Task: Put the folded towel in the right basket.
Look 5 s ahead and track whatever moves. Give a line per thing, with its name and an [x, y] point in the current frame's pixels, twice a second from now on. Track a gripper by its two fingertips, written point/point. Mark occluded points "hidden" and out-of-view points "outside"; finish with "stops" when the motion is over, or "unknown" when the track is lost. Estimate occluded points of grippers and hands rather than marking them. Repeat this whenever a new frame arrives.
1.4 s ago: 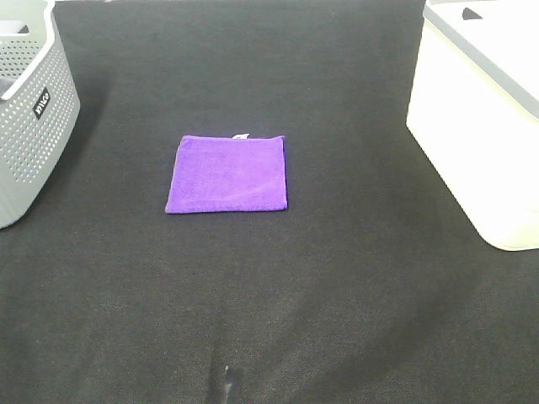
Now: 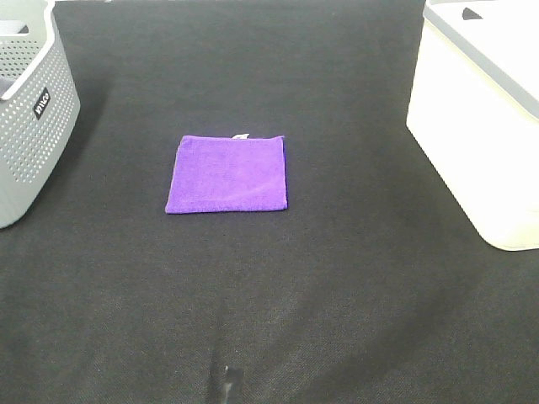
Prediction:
black robot gripper: outside outside outside outside outside outside outside [274, 73]/[336, 111] [261, 130]/[312, 162] [247, 149]/[295, 172] [216, 160]/[262, 172]

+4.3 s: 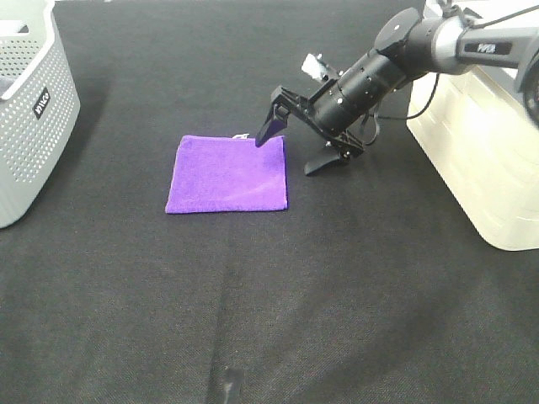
purple folded towel: [228, 174] [222, 176] [216, 178] [239, 113] [252, 75] [528, 38] hidden hidden hidden hidden hidden
black robot gripper: [257, 145]/[306, 173] [227, 156]/[273, 172] [196, 167]/[241, 172] [226, 99]/[247, 102] [244, 58]/[251, 61] outside [514, 19]/[537, 25] outside outside outside outside

